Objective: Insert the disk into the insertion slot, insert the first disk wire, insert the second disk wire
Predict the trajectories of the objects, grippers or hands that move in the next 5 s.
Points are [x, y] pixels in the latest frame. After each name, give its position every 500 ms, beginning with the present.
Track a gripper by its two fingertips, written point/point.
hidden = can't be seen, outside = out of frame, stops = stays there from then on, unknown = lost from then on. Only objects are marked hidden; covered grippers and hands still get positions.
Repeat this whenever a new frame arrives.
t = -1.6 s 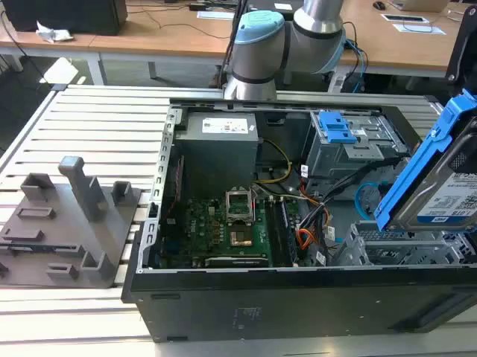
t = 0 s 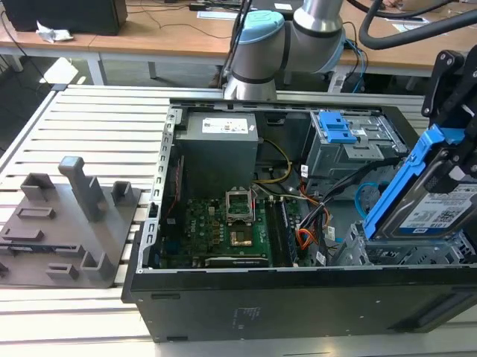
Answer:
hard disk in blue caddy: [443, 186] [438, 187] [432, 188] [426, 192] [419, 200] [415, 206] [412, 208] [412, 208] [398, 232] [390, 246] [390, 246]
gripper: [418, 164]/[431, 183] [411, 163]/[423, 182] [408, 165]/[419, 183] [404, 170]/[415, 188] [398, 179]/[408, 197] [395, 184]/[405, 202] [393, 187]/[403, 205] [393, 187]/[403, 205] [392, 185]/[404, 207] [396, 193]/[399, 200] [397, 196]/[398, 196]

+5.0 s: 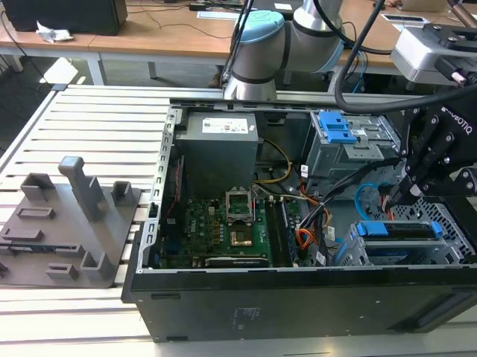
gripper: [397, 196]/[398, 196] [397, 196]/[397, 196] [406, 196]/[406, 196] [417, 183]/[417, 183] [406, 179]/[406, 180] [403, 182]/[403, 183] [402, 183]/[403, 183] [398, 177]/[405, 188] [393, 175]/[399, 186] [390, 180]/[396, 190] [390, 181]/[395, 190]

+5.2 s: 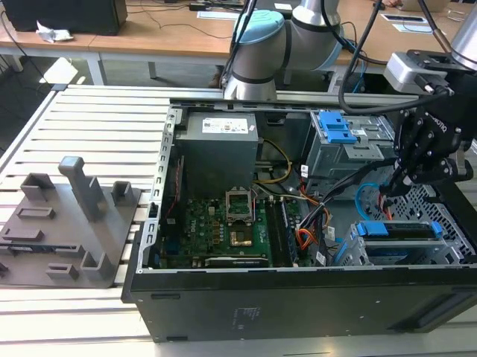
multicoloured power wire with black connector: [388, 200] [389, 200] [392, 202] [397, 208] [402, 213] stops
gripper: [392, 184]/[394, 187] [392, 184]/[393, 187] [400, 186]/[401, 190] [410, 204]/[412, 208] [412, 212]/[415, 216] stops

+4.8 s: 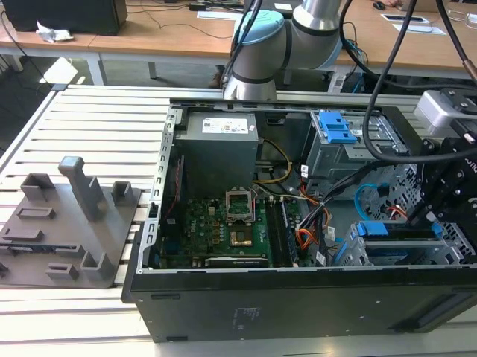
gripper: [413, 215]/[415, 219] [412, 215]/[415, 220] [411, 211]/[418, 223] [417, 203]/[424, 215] [420, 199]/[428, 211] [422, 197]/[429, 209] [426, 202]/[426, 202] [417, 202]/[417, 202] [408, 202]/[408, 203] stops

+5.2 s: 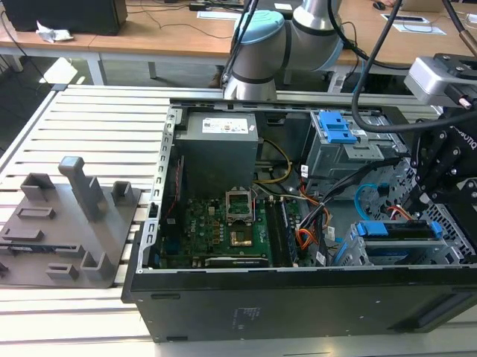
gripper: [408, 202]/[408, 203] [404, 196]/[411, 209] [394, 182]/[401, 193] [389, 177]/[396, 188] [381, 177]/[389, 188] [375, 179]/[383, 189] [372, 180]/[380, 191] [375, 184]/[377, 187] [375, 184]/[377, 188] [384, 202]/[387, 206] [391, 209]/[394, 213]

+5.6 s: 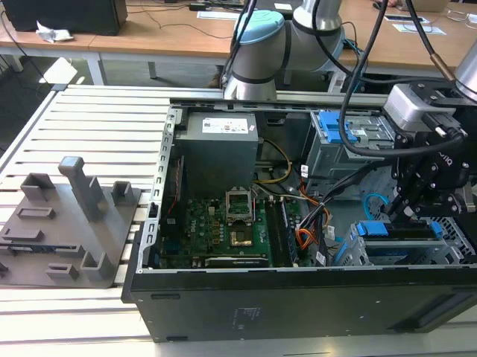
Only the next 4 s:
gripper: [391, 211]/[394, 215] [394, 212]/[396, 215] [399, 212]/[401, 216] [396, 213]/[398, 216] [395, 212]/[397, 215] [397, 211]/[399, 215] [398, 214]/[400, 218] [399, 217]/[401, 221] [399, 219]/[401, 223]

